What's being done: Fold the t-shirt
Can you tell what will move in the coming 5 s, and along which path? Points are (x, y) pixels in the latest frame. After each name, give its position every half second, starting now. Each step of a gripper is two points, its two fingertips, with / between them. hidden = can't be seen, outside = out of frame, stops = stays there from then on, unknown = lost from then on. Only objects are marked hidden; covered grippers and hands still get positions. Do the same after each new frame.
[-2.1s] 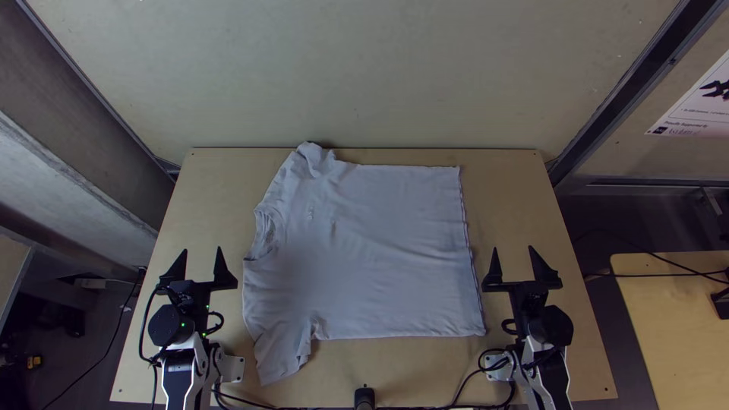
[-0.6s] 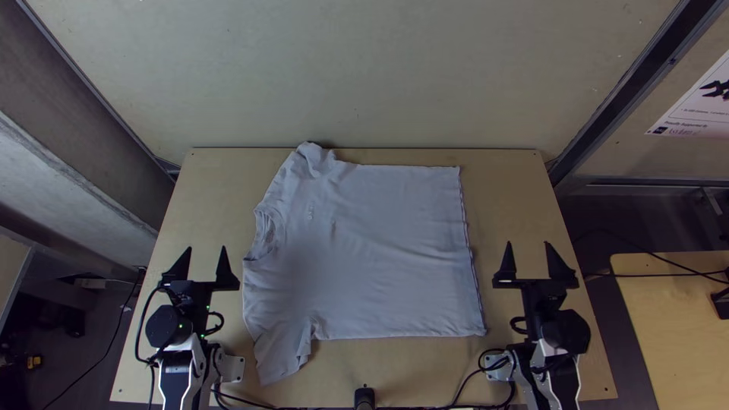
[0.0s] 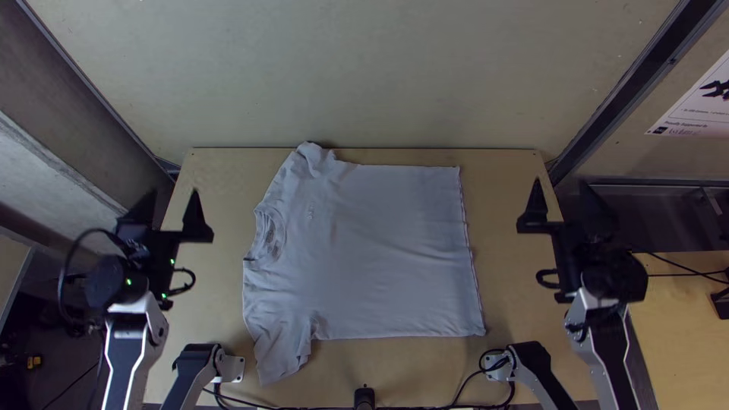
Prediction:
robot's left gripper: (162, 184)/(207, 186) (180, 112)/(223, 116) (229, 107)/(263, 110) (259, 128)/(287, 128) (271, 150)/(296, 149) (277, 157)/(302, 157) (279, 155)/(303, 155) (278, 155)/(303, 156) (277, 154)/(302, 154) (274, 152)/(300, 152) (280, 136)/(280, 136)
robot's right gripper: (532, 174)/(580, 175) (517, 117)/(563, 116) (483, 109)/(521, 108) (457, 130)/(487, 132) (451, 143)/(480, 147) (451, 146)/(478, 151) (452, 150)/(479, 155) (446, 161)/(472, 167) (443, 166)/(467, 172) (444, 164)/(469, 169) (444, 146)/(469, 152)

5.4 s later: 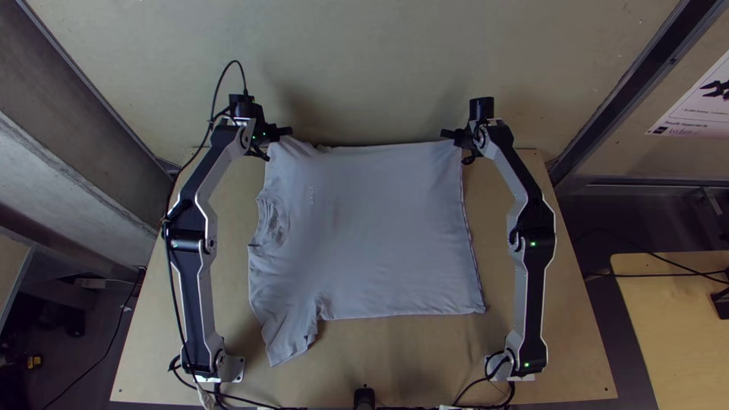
light grey t-shirt: (359, 237) (359, 241) (359, 249) (358, 258) stops
robot's left gripper: (274, 130)/(274, 130) (266, 147)/(266, 147) (260, 168)/(260, 168) (261, 200)/(261, 200) (248, 226)/(275, 223) (234, 224)/(265, 223) (242, 282)/(273, 287) (243, 317)/(275, 322) (248, 326)/(279, 332) (254, 327)/(284, 334) (254, 325)/(284, 332)
robot's right gripper: (448, 135)/(474, 141) (450, 151)/(477, 156) (454, 165)/(482, 170) (454, 186)/(483, 190) (453, 205)/(481, 208) (468, 195)/(497, 202) (487, 218)/(520, 226) (484, 244)/(517, 253) (474, 259)/(505, 269) (472, 278)/(503, 286) (464, 303)/(495, 308)

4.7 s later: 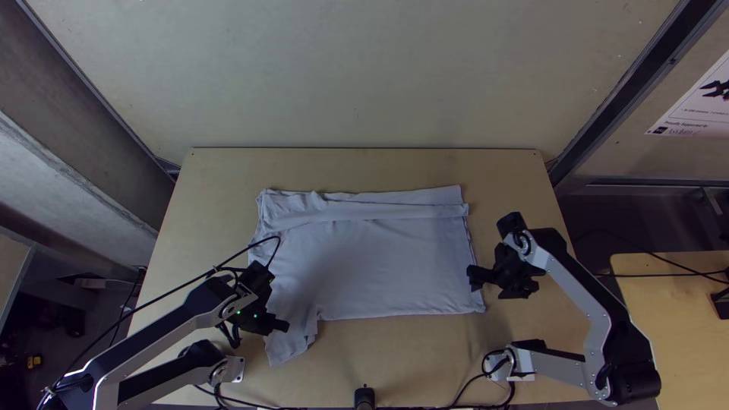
light grey t-shirt: (358, 260) (358, 260) (358, 256) (358, 245) (359, 232) (360, 224) (360, 221) stops
robot's left gripper: (254, 326)/(284, 333) (254, 325)/(284, 331) (241, 312)/(272, 314) (243, 292)/(248, 292) (245, 253)/(245, 253) (251, 228)/(251, 228) (260, 209)/(260, 209) (253, 210)/(279, 209) (243, 210)/(268, 206) (233, 226)/(252, 216) (239, 232)/(252, 220)
robot's right gripper: (468, 289)/(500, 296) (461, 304)/(492, 307) (465, 296)/(496, 299) (465, 273)/(497, 276) (463, 245)/(493, 250) (457, 218)/(486, 223) (450, 208)/(477, 213) (450, 206)/(478, 210) (458, 205)/(487, 208) (478, 182)/(510, 188) (484, 181)/(518, 188)

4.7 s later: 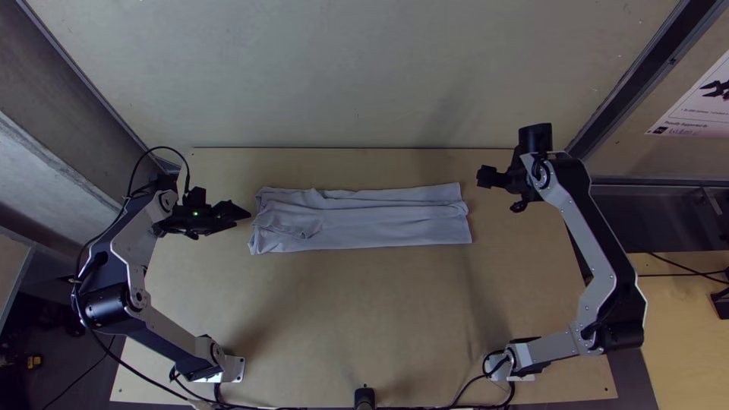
light grey t-shirt: (361, 219) (362, 219) (362, 219) (363, 219) (350, 220) (277, 221) (256, 220) (275, 219) (287, 219) (300, 220) (308, 220)
robot's left gripper: (234, 226)/(250, 215) (242, 230)/(255, 217) (275, 223)/(290, 214) (280, 220)/(302, 213) (266, 224)/(290, 218) (187, 217)/(214, 213) (167, 202)/(199, 206) (200, 185)/(233, 196) (254, 186)/(284, 201) (291, 196)/(318, 212) (340, 205)/(366, 216)
robot's right gripper: (483, 179)/(516, 186) (484, 182)/(517, 189) (483, 189)/(516, 195) (483, 197)/(516, 203) (478, 202)/(511, 208) (480, 205)/(513, 213) (479, 207)/(512, 214) (496, 202)/(528, 213) (503, 209)/(535, 221) (511, 217)/(543, 230) (507, 220)/(538, 232)

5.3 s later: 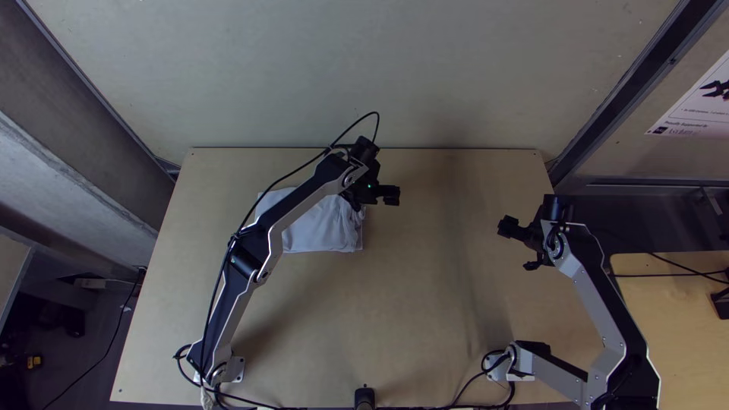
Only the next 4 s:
robot's left gripper: (374, 202)/(399, 204) (371, 203)/(398, 207) (288, 142)/(323, 147) (162, 125)/(208, 129) (134, 190)/(183, 191) (152, 240)/(198, 238) (179, 250)/(218, 249) (193, 253)/(230, 254) (193, 253)/(230, 254)
robot's right gripper: (505, 225)/(536, 237) (502, 214)/(534, 224) (530, 153)/(570, 160) (565, 118)/(619, 120) (575, 191)/(637, 190) (550, 238)/(605, 238) (507, 241)/(547, 240) (495, 247)/(531, 246) (495, 247)/(531, 246)

